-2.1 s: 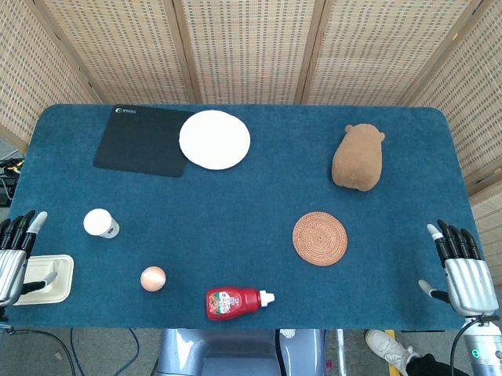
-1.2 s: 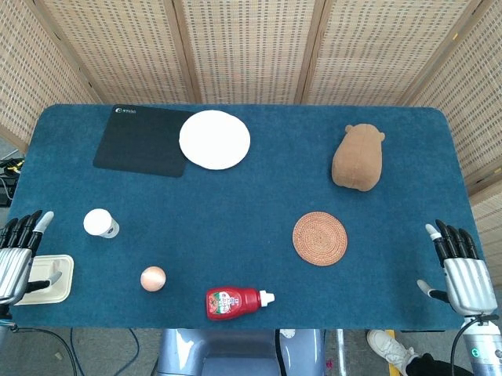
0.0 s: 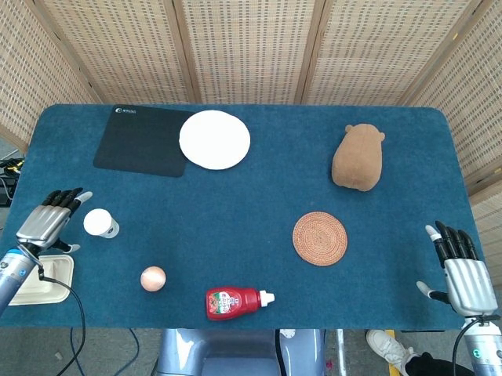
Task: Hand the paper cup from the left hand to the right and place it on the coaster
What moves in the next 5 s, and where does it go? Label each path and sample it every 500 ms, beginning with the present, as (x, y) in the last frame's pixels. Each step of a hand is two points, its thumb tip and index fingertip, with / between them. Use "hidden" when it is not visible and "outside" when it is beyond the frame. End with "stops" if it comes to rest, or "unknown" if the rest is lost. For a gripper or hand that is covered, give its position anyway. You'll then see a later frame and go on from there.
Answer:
white paper cup: (101, 223) (101, 223) (101, 226) (100, 228) (107, 224) (156, 210) (219, 210) (252, 222) stops
left robot hand: (78, 247)/(91, 193) (93, 246)/(107, 196) (99, 246)/(110, 214) (96, 245)/(106, 216) (103, 236)/(112, 211) (150, 222)/(163, 196) (212, 221)/(229, 195) (242, 234)/(264, 205) (235, 238)/(264, 196) (214, 227)/(241, 179) (129, 232)/(141, 176)
right robot hand: (418, 283)/(427, 226) (420, 282)/(431, 226) (424, 281)/(436, 225) (422, 280)/(434, 224) (421, 280)/(434, 224) (429, 279)/(444, 223) (438, 277)/(458, 222) (445, 276)/(468, 221) (447, 275)/(472, 221) (446, 275)/(470, 221) (436, 276)/(455, 221)

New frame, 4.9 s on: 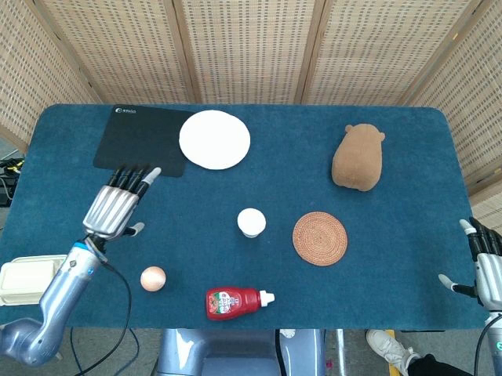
white paper cup: (252, 222) (252, 222) (252, 222) (252, 222) (252, 222) (252, 223) (253, 225) (255, 228) (302, 220) (325, 228) (324, 236)
left robot hand: (143, 225)/(159, 169) (73, 259)/(69, 202) (65, 266)/(57, 210) (68, 266)/(63, 210) (69, 265)/(64, 209) (71, 266)/(66, 210) (74, 267)/(70, 211) (74, 267)/(70, 211) (74, 267)/(72, 211) stops
right robot hand: (440, 276)/(461, 221) (419, 277)/(431, 222) (353, 256)/(346, 201) (280, 242)/(263, 198) (255, 246)/(235, 206) (255, 243)/(237, 205) (257, 242)/(241, 209) (259, 242)/(245, 213) (307, 233)/(295, 205) (327, 240)/(318, 211) (329, 250)/(318, 220)

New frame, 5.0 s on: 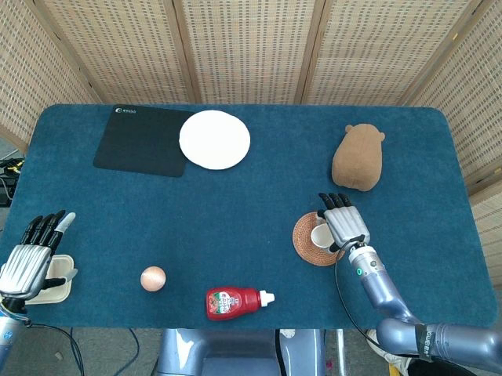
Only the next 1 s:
right robot hand: (329, 250)/(318, 220) (329, 248)/(315, 199) (365, 248)/(360, 195)

